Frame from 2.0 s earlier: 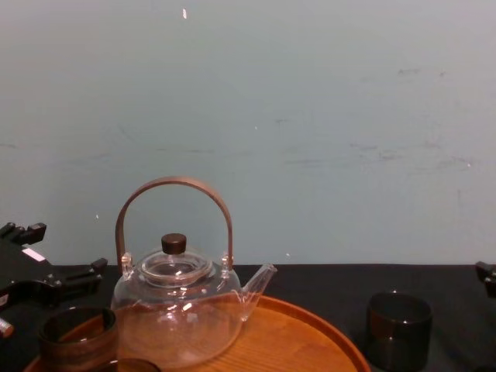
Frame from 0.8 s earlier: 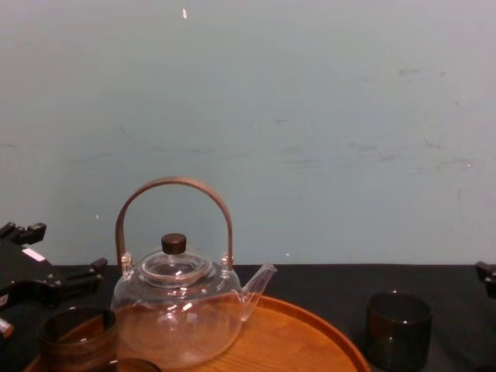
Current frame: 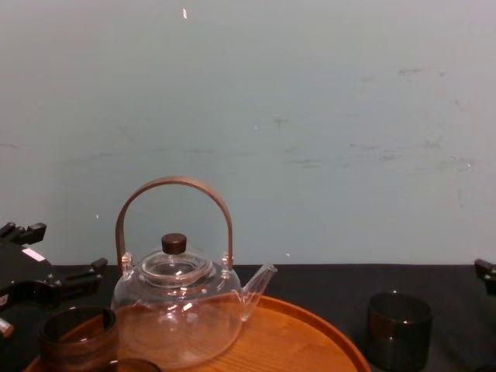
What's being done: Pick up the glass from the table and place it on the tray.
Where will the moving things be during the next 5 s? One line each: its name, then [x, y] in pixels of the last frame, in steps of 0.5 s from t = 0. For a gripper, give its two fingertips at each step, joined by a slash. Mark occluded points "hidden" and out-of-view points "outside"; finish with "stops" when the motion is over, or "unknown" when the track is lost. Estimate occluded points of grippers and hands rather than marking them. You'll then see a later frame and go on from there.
right gripper: [477, 267]/[494, 251] [489, 257]/[494, 243] outside outside outside outside outside outside outside outside outside

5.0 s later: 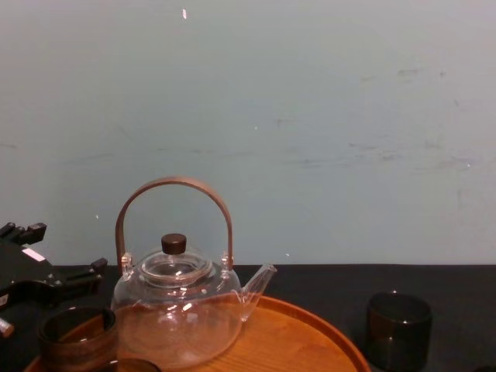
dark tinted glass: hidden [484, 370] [419, 332] [352, 302] [287, 310] [262, 342] [265, 366] hidden hidden hidden hidden
right gripper: outside outside outside [334, 299]/[364, 260] [267, 308]/[300, 266] [240, 343]/[272, 301] [241, 367]/[270, 343] [239, 370]/[267, 368] [238, 370]/[265, 370] [237, 370]/[265, 370] [234, 370]/[270, 370]

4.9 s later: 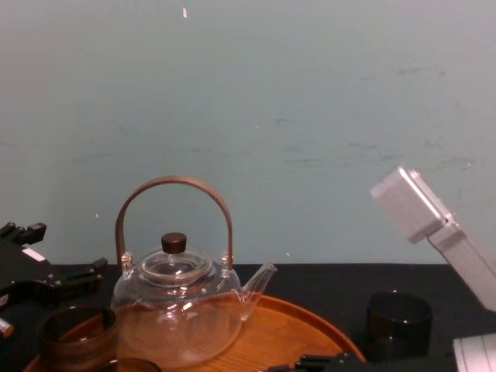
right gripper: [233, 370]/[269, 370] [237, 370]/[273, 370] [290, 370]/[322, 366] [349, 370]/[376, 345] [396, 364]/[422, 318] [410, 346]/[445, 312] [425, 329]/[468, 307] [407, 330]/[454, 307] [391, 331]/[438, 308] [380, 332]/[417, 309] [372, 331]/[408, 307]

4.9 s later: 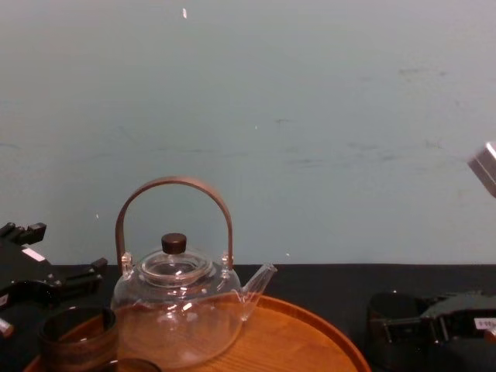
dark tinted glass: [398, 332] [398, 332] [398, 332] [400, 330] [402, 320] [391, 265] [337, 258] [297, 288] [292, 315] [293, 338] [294, 346]
right gripper: [373, 330]/[408, 307] [370, 332]/[405, 309] [370, 333]/[403, 310] [371, 332]/[401, 312] [374, 321]/[407, 299] [366, 267]/[404, 244] [313, 261]/[351, 235] [272, 292]/[311, 262] [266, 321]/[305, 289] [267, 345]/[305, 311] [267, 353]/[306, 320]

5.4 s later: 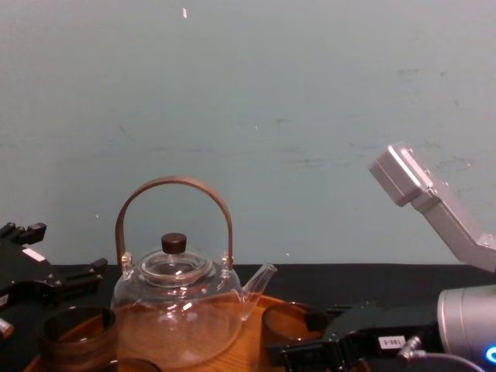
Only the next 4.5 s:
right gripper: [268, 355]/[308, 322] [267, 356]/[310, 320] [270, 355]/[312, 320] [292, 355]/[332, 319] [343, 353]/[378, 313] [388, 312]/[425, 279] [420, 248]/[466, 228] [429, 251]/[481, 236] [434, 272]/[488, 260] [435, 279]/[488, 267]

